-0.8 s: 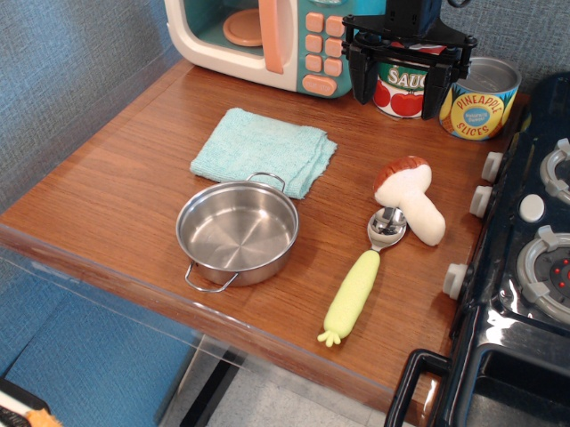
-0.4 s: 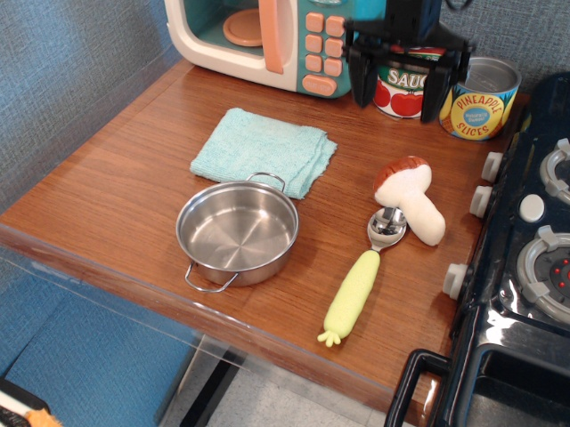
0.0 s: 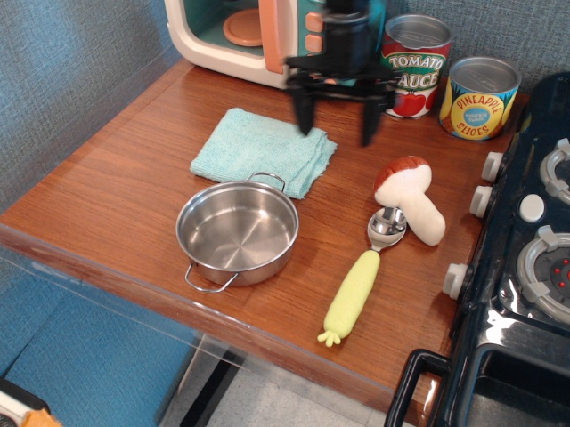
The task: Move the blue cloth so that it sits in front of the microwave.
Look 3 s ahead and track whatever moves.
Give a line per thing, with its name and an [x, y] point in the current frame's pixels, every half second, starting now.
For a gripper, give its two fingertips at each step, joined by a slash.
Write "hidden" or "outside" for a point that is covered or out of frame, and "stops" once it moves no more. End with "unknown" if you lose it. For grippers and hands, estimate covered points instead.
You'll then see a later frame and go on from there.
light blue folded cloth: [263, 152] [249, 146] [235, 140] [215, 134] [166, 125] stops
black robot gripper: [305, 134]/[365, 146] [263, 141]/[321, 151] [221, 147]/[276, 157] [178, 151]/[231, 159] [130, 144]/[183, 149] [143, 119]/[197, 126] [156, 86]/[213, 94]

